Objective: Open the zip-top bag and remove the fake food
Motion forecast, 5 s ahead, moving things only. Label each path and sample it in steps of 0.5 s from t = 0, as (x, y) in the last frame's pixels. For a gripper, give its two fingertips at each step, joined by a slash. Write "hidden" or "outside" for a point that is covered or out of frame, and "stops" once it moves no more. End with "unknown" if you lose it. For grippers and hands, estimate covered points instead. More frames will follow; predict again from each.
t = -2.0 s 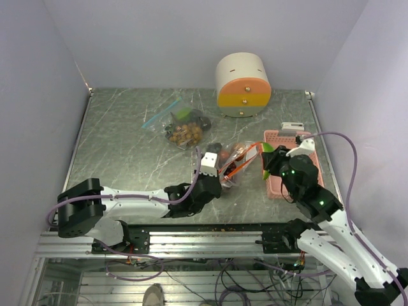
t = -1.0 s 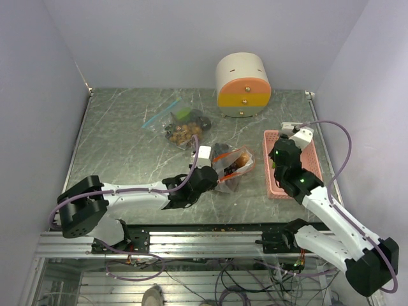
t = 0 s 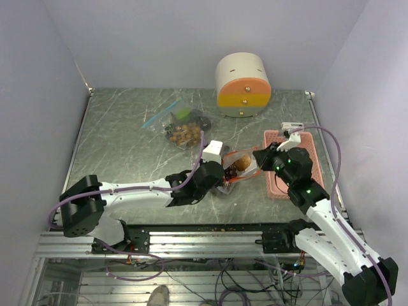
clear zip-top bag with orange zipper: (234, 168) (231, 169) (229, 170) (227, 172) (228, 171) (228, 170) (228, 169) (227, 169) (228, 169) (228, 170) (225, 172)
toy watermelon slice: hidden hidden (287, 161) (288, 161) (290, 160) (286, 162) (284, 163) (285, 162) (292, 160) (297, 159) (297, 159)
dark red toy grape bunch: (231, 171) hidden hidden (233, 171) (236, 168) (244, 154) (263, 147) (284, 150) hidden hidden hidden
round brown toy fruit: (243, 163) hidden hidden hidden hidden (239, 168) (239, 168) (240, 168) (239, 170) (238, 171) hidden
black toy grape bunch: (222, 153) hidden hidden hidden (213, 156) stops
robot's left gripper: (222, 169)/(222, 169) (231, 169)/(232, 169) (232, 170)/(236, 171) (224, 173)/(228, 174) (222, 173)/(225, 174) (221, 174)/(225, 175) (217, 177)/(221, 178) (215, 178)/(218, 179) (214, 178)/(218, 178) (223, 172)/(227, 173) (236, 173)/(239, 174)
robot's right gripper: (254, 152)/(255, 152) (235, 168)/(238, 168) (221, 174)/(230, 173) (229, 169)/(230, 169) (237, 162)/(238, 162) (246, 148)/(248, 148) (276, 125)/(278, 126) (296, 132)/(298, 133) (276, 136)/(285, 138) (237, 169)/(238, 169) (232, 173)/(233, 173)

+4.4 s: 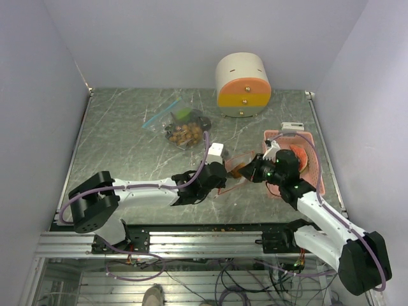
clear zip-top bag with orange zipper: (228, 170) (225, 172) (223, 173) (223, 173) (225, 172) (226, 172) (221, 176) (218, 179) (214, 181) (210, 182) (208, 179)
round brown toy fruit: (238, 171) hidden hidden hidden hidden hidden hidden hidden hidden hidden (224, 179)
black toy grape bunch: (218, 155) (216, 156) (216, 157) (217, 157) (217, 157) (217, 158) (213, 165) (210, 167) (203, 168) (197, 168) (197, 167)
round reddish toy fruit: hidden hidden hidden (227, 165) (227, 165) (227, 165) hidden hidden (210, 173) (209, 172) hidden
red toy grape bunch: hidden hidden (203, 174) (203, 177) (208, 174) (210, 175) (207, 178) (204, 182) (197, 184) (193, 183) (194, 183)
robot's left gripper: (222, 172)/(226, 173) (235, 173)/(238, 173) (225, 174)/(237, 178) (184, 157)/(202, 156) (188, 167)/(205, 168) (206, 170)/(206, 170) (206, 182)/(206, 182) (205, 183)/(205, 183) (192, 182)/(192, 182) (186, 183)/(186, 183) (188, 184)/(188, 184)
robot's right gripper: (238, 170)/(239, 170) (232, 173)/(233, 173) (233, 174)/(234, 174) (232, 173)/(235, 173) (227, 175)/(232, 175) (225, 177)/(230, 177) (215, 182)/(224, 180) (206, 186)/(208, 186) (211, 180)/(211, 180) (214, 178)/(218, 177) (210, 170)/(219, 168)

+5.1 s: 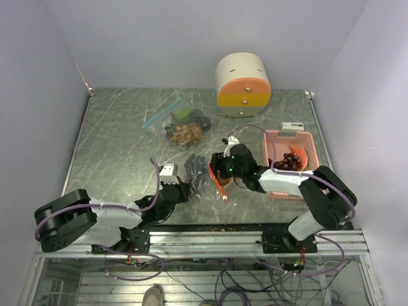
round brown toy fruit: (224, 179) (224, 178) hidden hidden hidden hidden hidden (260, 157) hidden hidden hidden
robot's right gripper: (206, 171)/(217, 168) (206, 170)/(218, 167) (216, 180)/(231, 176) (212, 185)/(226, 179) (208, 182)/(223, 176) (214, 181)/(228, 176) (231, 168)/(246, 166) (270, 154)/(285, 158) (269, 151)/(288, 158) (236, 169)/(238, 169) (212, 185)/(217, 184)

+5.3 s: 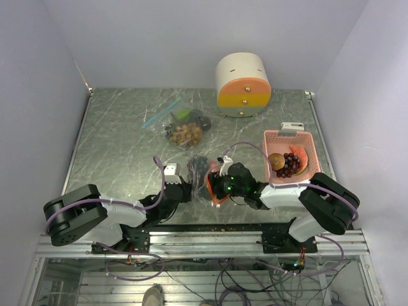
clear zip-top bag with orange zipper: (207, 181) (206, 182) (207, 183) (206, 183) (203, 181) (206, 180) (210, 181) (213, 181) stops
black toy grape bunch: (198, 167) (199, 168) (199, 170) (199, 170) (197, 169) (203, 169) (221, 163) (244, 152) hidden hidden (289, 160)
round reddish toy fruit: (213, 166) (214, 169) (215, 173) (213, 173) hidden hidden (213, 182) stops
robot's right gripper: (197, 194)/(206, 191) (195, 194)/(196, 193) (208, 181)/(209, 181) (202, 191)/(209, 188) (193, 185)/(205, 180) (205, 179)/(206, 178) (219, 170)/(221, 169) (240, 158)/(241, 157) (278, 152)/(280, 152) (287, 150)/(305, 159) (252, 160)/(257, 161)

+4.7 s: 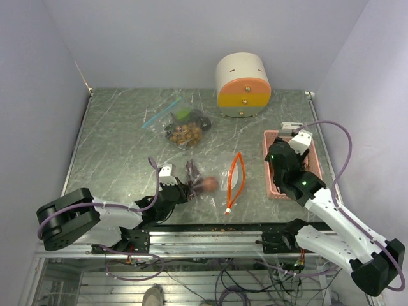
round reddish toy fruit: (210, 184) (212, 184) (211, 182) (210, 179) (211, 176) hidden hidden hidden hidden (306, 179) (306, 179)
robot's right gripper: (275, 149)/(290, 155) (238, 166)/(240, 166) (217, 176)/(223, 176) (202, 182)/(216, 180) (204, 178)/(215, 177) (219, 166)/(231, 165) (266, 152)/(280, 156) (275, 156)/(294, 163) (262, 155)/(276, 159) (227, 172)/(229, 172) (199, 186)/(207, 184)

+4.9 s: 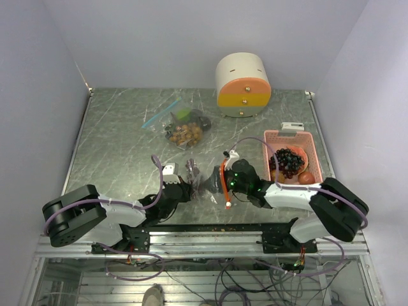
clear zip-top bag with orange zipper: (211, 180) (205, 180) (206, 180) (213, 180) (219, 175) (221, 173) (221, 173) (221, 175) (221, 178) (221, 182) (221, 186)
round brown toy fruit: (277, 176) (277, 176) (277, 176) (277, 176) hidden (277, 178) (277, 178) (277, 179) (278, 182) stops
red toy grape bunch: (194, 177) (193, 177) (194, 177) (213, 175) (235, 166) (255, 157) (273, 153) (280, 156) (277, 160) stops
robot's right gripper: (202, 185)/(209, 183) (189, 188)/(196, 186) (198, 184)/(198, 183) (219, 170)/(220, 169) (245, 161)/(246, 161) (263, 148)/(265, 148) (289, 138)/(291, 138) (293, 153)/(295, 153) (278, 149)/(297, 157) (280, 152)/(282, 152) (281, 153)/(284, 155)

